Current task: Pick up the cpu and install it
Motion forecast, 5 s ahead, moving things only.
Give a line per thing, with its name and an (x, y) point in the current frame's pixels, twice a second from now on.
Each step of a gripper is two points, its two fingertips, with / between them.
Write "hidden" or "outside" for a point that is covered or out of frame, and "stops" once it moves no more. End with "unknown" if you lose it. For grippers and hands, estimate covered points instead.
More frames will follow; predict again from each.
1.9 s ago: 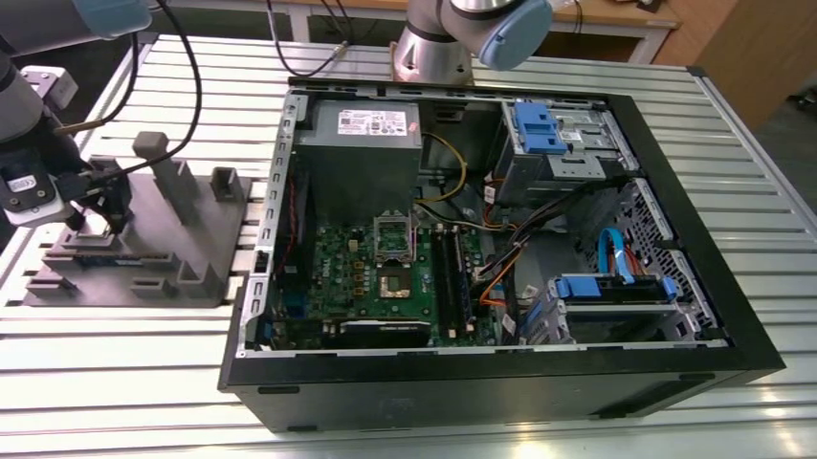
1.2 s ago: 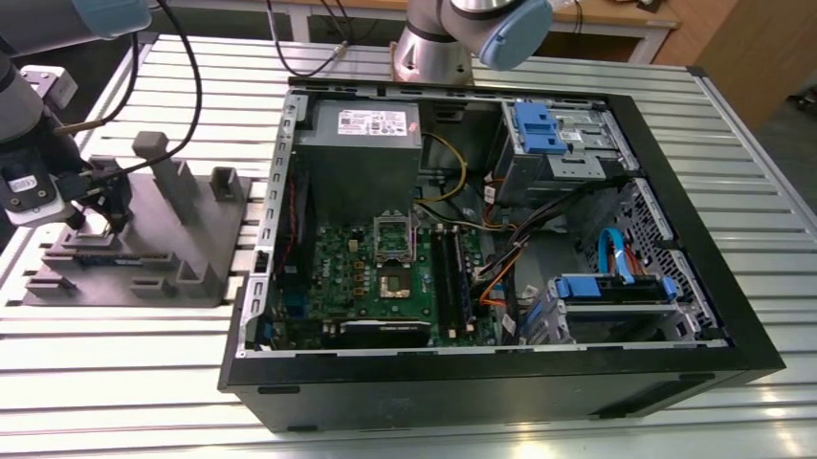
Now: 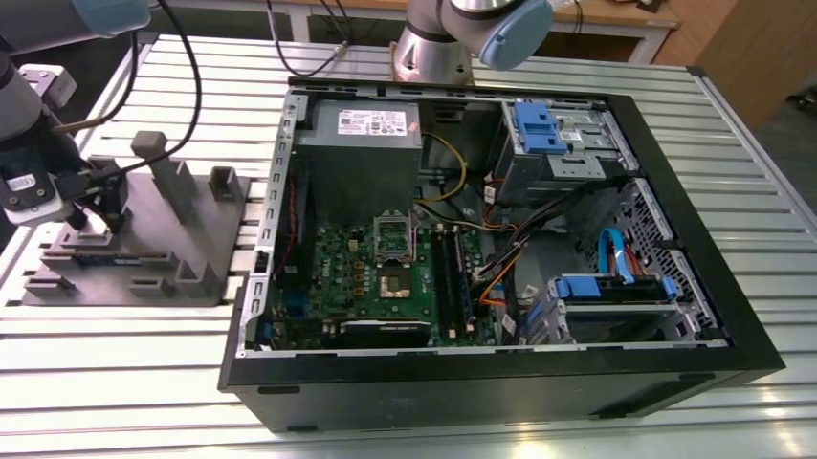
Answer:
square silver CPU chip: (93, 227) (92, 224) (89, 219) (84, 213) (79, 207) (66, 194) (54, 181) (41, 168) (28, 156) hidden hidden
gripper: (122, 233)/(91, 232) (120, 231)/(90, 231) (118, 228)/(87, 228) (114, 224)/(83, 223) (108, 216)/(76, 216) (100, 206)/(66, 206) (90, 194)/(55, 193) (79, 181)/(43, 180) (67, 167)/(30, 166) (54, 151)/(16, 150) (41, 135)/outside

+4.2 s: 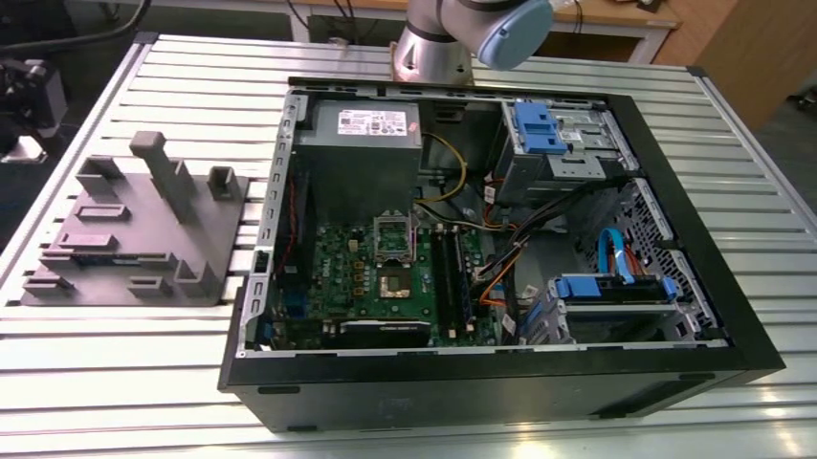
square silver CPU chip: (23, 150) hidden hidden hidden hidden hidden hidden hidden (34, 82) (50, 83) (66, 85)
gripper: (62, 161)/(24, 160) (49, 145)/(9, 144) (35, 128)/outside (19, 108)/outside (4, 90)/outside (4, 90)/outside (20, 91)/outside (48, 93)/(3, 91) (73, 94)/(29, 93) (85, 95)/(41, 94) (103, 96)/(59, 95)

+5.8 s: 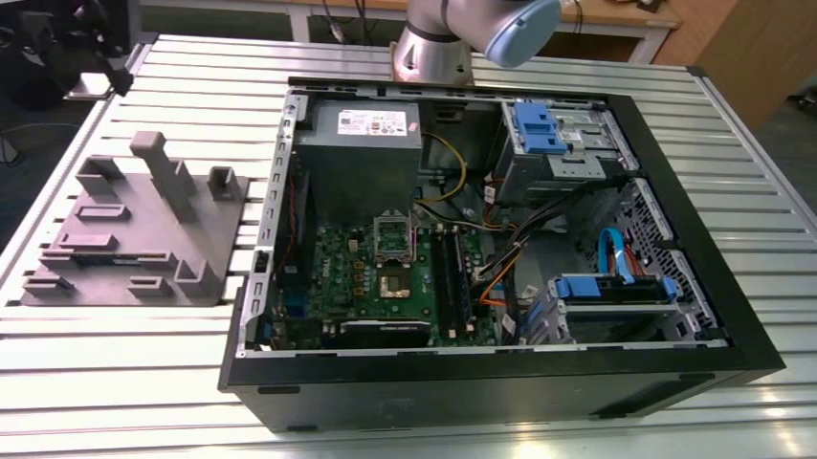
square silver CPU chip: (91, 87) (120, 89) (149, 91) (178, 94) (205, 96) (231, 98) (257, 101) (261, 104) (265, 107) (273, 109) (284, 110)
gripper: (124, 98)/(81, 96) (147, 99)/(104, 97) (174, 100)/(132, 99) (207, 103)/(165, 101) (231, 105)/(190, 103) (256, 107)/(215, 105) (281, 109)/(241, 107) (292, 110)/(252, 109) (291, 114)/(251, 112) (297, 117)/(257, 116) (313, 118)/(273, 117)

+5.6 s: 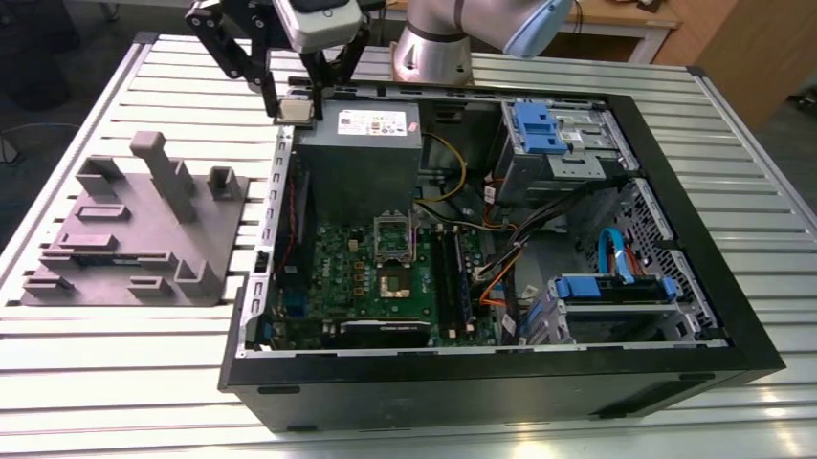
square silver CPU chip: (296, 111) (296, 111) (301, 114) (310, 120) (334, 123) (352, 126) (365, 130) (367, 143) (372, 153) (382, 156) (387, 157)
gripper: (318, 119)/(279, 117) (318, 119)/(279, 117) (320, 122)/(280, 121) (332, 127)/(292, 126) (355, 129)/(315, 127) (377, 131)/(338, 129) (386, 136)/(347, 134) (386, 149)/(347, 147) (394, 161)/(354, 159) (405, 162)/(365, 161) (405, 162)/(365, 161)

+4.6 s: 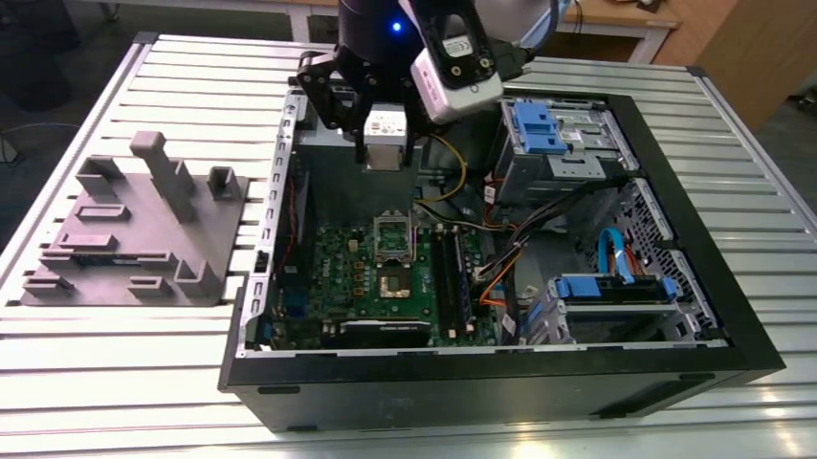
square silver CPU chip: (384, 157) (388, 157) (392, 157) (396, 158) (401, 158) (402, 158) (403, 158) (403, 158) (403, 158) (403, 161) (403, 165)
gripper: (405, 162)/(365, 161) (405, 162)/(365, 161) (405, 162)/(365, 161) (405, 163)/(366, 161) (420, 163)/(381, 162) (423, 164)/(384, 162) (424, 164)/(385, 162) (424, 164)/(385, 162) stops

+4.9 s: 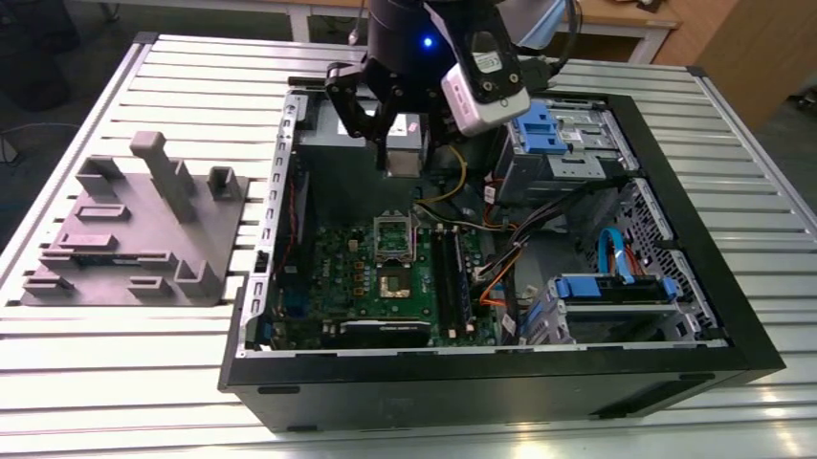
square silver CPU chip: (403, 163) (403, 172) (403, 180) (402, 188) (402, 196) (401, 201) (400, 205) (400, 209) (399, 215) (399, 221) (399, 226)
gripper: (424, 169)/(386, 167) (424, 180)/(386, 179) (423, 190)/(386, 189) (422, 195)/(385, 195) (421, 201)/(385, 201) (421, 206)/(385, 206) (420, 207)/(385, 207) (419, 212)/(383, 213) (418, 218)/(383, 219) (418, 224)/(383, 225) (417, 230)/(383, 231)

